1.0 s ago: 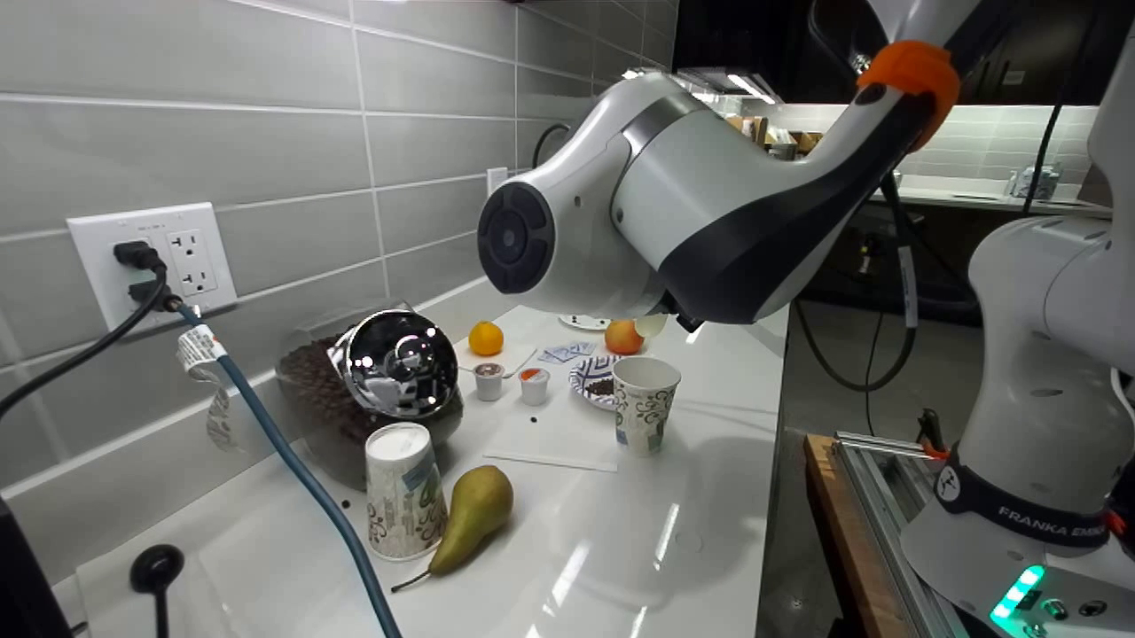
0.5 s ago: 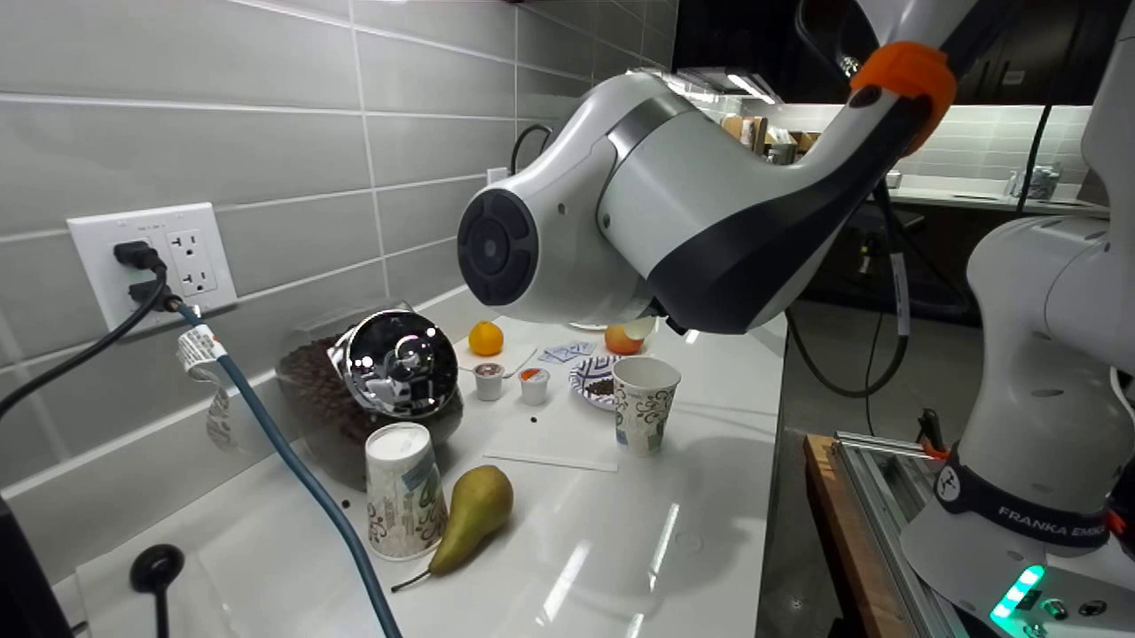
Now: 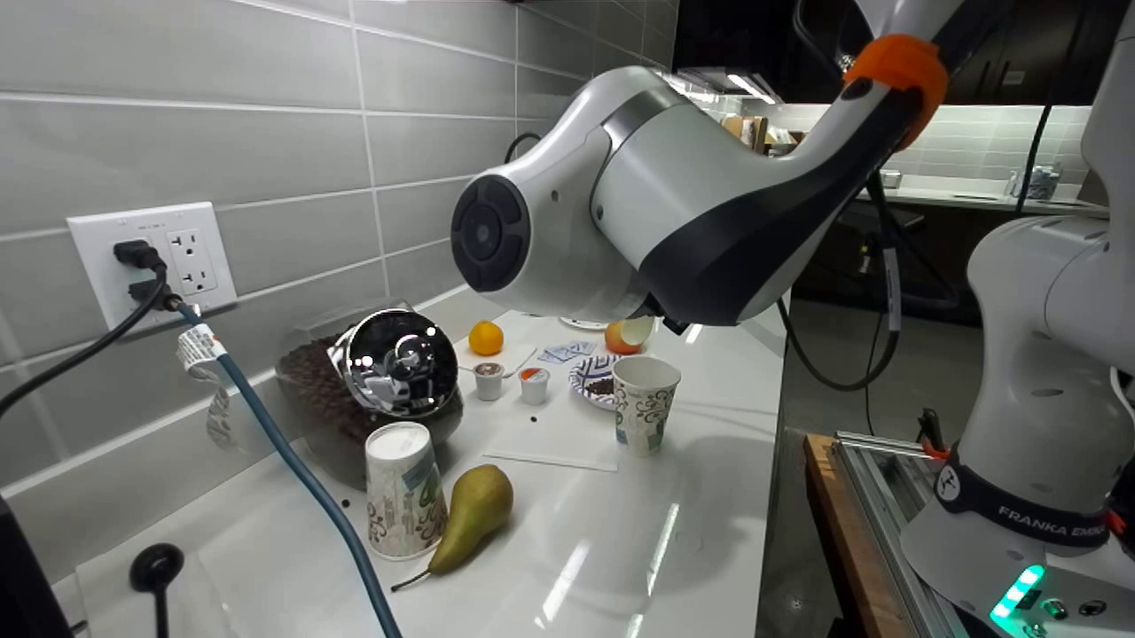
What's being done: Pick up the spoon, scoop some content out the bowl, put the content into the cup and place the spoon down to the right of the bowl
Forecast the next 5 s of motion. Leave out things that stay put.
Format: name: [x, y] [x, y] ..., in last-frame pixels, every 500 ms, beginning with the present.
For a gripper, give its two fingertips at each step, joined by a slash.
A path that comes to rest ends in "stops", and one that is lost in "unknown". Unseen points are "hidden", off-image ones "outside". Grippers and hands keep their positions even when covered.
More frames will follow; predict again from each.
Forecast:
pale plastic spoon: [660, 299] [657, 305] [654, 294] [653, 299] [653, 299] [640, 316] [625, 333] [613, 345] [609, 353] stops
gripper: [660, 292]/[667, 298] [652, 309]/[659, 314] [656, 298]/[661, 303] [654, 303]/[656, 308] [654, 305]/[656, 309] [642, 322]/[642, 326] [627, 339]/[626, 343] [613, 349]/[612, 353] [609, 353]/[607, 361] [616, 303]/[610, 322] [648, 263]/[635, 279]

